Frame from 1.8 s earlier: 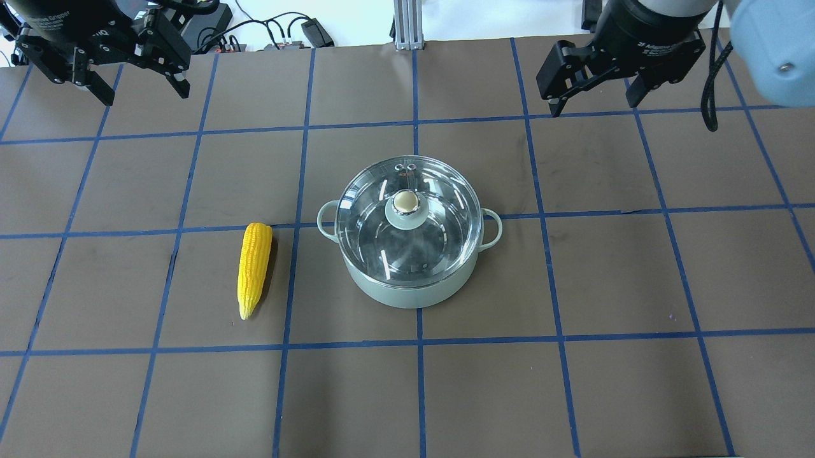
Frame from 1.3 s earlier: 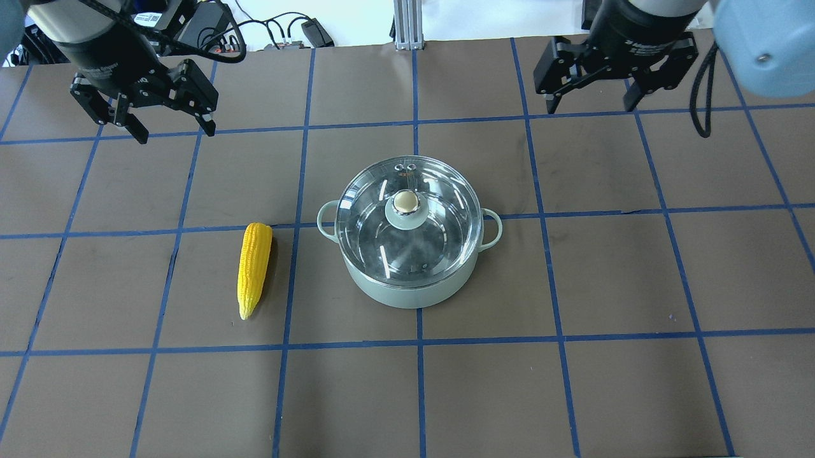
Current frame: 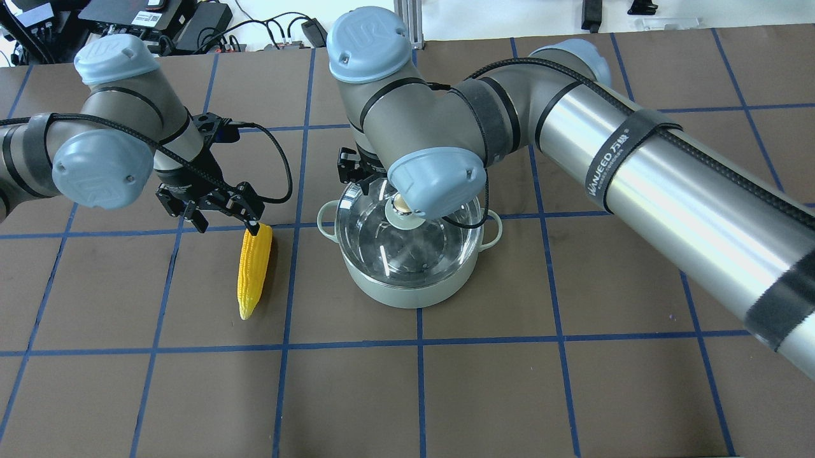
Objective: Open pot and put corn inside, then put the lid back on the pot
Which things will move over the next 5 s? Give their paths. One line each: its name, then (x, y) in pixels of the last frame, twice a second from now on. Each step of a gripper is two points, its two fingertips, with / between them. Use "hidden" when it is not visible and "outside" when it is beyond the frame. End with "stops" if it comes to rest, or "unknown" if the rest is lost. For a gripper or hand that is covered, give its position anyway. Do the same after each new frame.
glass pot lid: (409, 221) (407, 222) (408, 219) (469, 180) (576, 154) (655, 143) (660, 144) stops
yellow corn cob: (255, 270) (255, 270) (255, 270) (255, 270) (255, 270) (255, 270) (252, 270) (239, 266) (227, 221) (262, 183) (334, 179)
robot's left gripper: (208, 229)/(255, 232) (216, 243)/(261, 248) (223, 247)/(266, 251) (232, 249)/(273, 255) (236, 251)/(276, 256) (237, 252)/(277, 257) (245, 256)/(269, 258) (223, 249)/(243, 249) (189, 208)/(208, 205) (242, 159)/(261, 151) (332, 156)/(351, 150)
robot's right gripper: (374, 193)/(427, 196) (383, 203)/(425, 204) (396, 208)/(425, 208) (440, 162)/(473, 162) (580, 116)/(617, 112) (647, 119)/(684, 115) (652, 120)/(689, 116) stops

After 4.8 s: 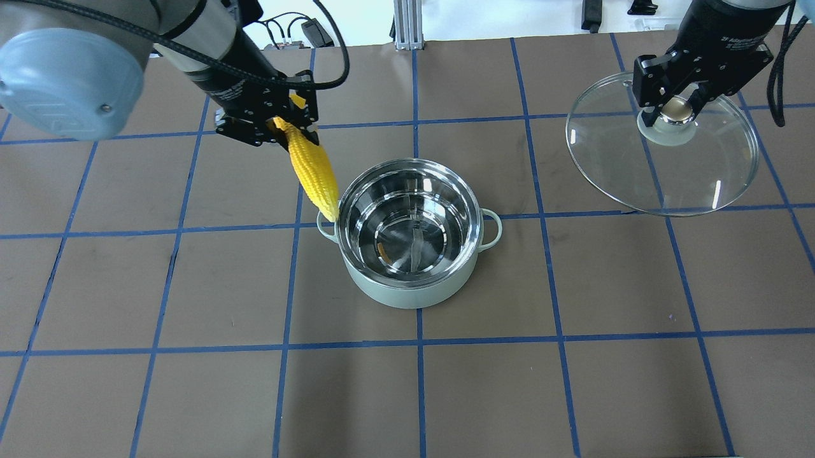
glass pot lid: (662, 144) (663, 144) (663, 144) (663, 144) (663, 143) (661, 143) (645, 140) (580, 138) (467, 180) (400, 214) (404, 218)
yellow corn cob: (311, 169) (358, 189) (381, 204) (399, 220) (404, 228) stops
robot's left gripper: (295, 149)/(313, 141) (352, 167)/(371, 164) (382, 187)/(400, 185) (389, 199)/(407, 197) (396, 211)/(421, 209) (362, 198)/(414, 196) (306, 168)/(359, 164) (207, 142)/(264, 141) (159, 129)/(219, 132) (148, 121)/(210, 125) (133, 123)/(199, 126)
robot's right gripper: (653, 120)/(691, 115) (654, 121)/(691, 115) (654, 121)/(691, 115) (654, 121)/(691, 115) (654, 120)/(691, 115) (652, 120)/(689, 114) (643, 114)/(680, 110) (538, 119)/(574, 118) (415, 164)/(448, 164) (387, 195)/(417, 195) (390, 200)/(419, 200)

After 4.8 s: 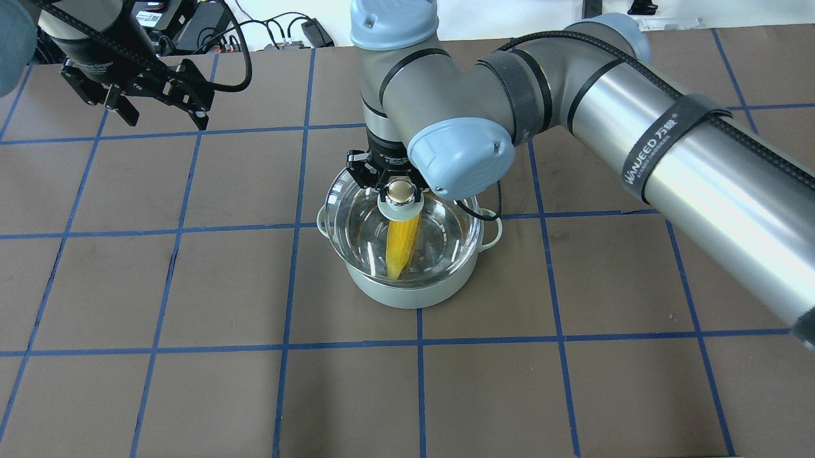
robot's left gripper: (139, 121)/(203, 124) (131, 121)/(197, 123) (129, 118)/(197, 118) (144, 118)/(209, 115) (150, 119)/(214, 117) (148, 117)/(213, 115) (144, 116)/(210, 113) (149, 114)/(214, 111) stops

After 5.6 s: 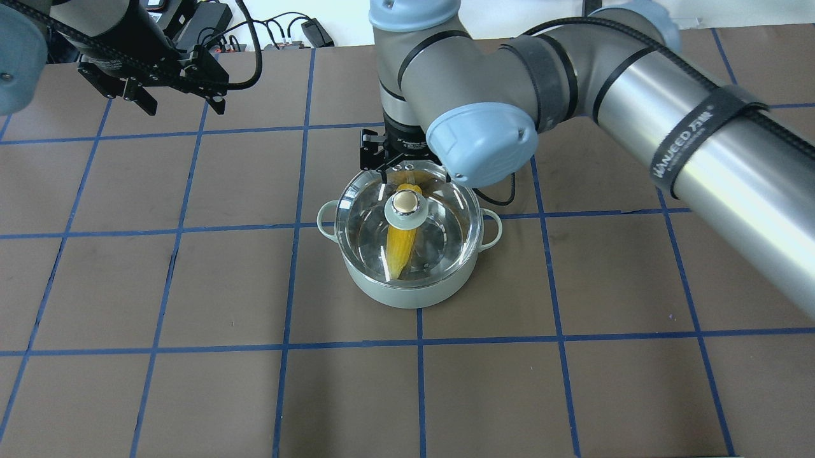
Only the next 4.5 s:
robot's left gripper: (157, 108)/(220, 107) (156, 108)/(219, 106) (156, 108)/(219, 107) (157, 109)/(220, 107) (162, 116)/(224, 114) stops
robot's right gripper: (401, 176)/(461, 173) (530, 128)/(601, 110) (610, 114)/(686, 94) (608, 110)/(686, 97) (588, 109)/(668, 102) stops

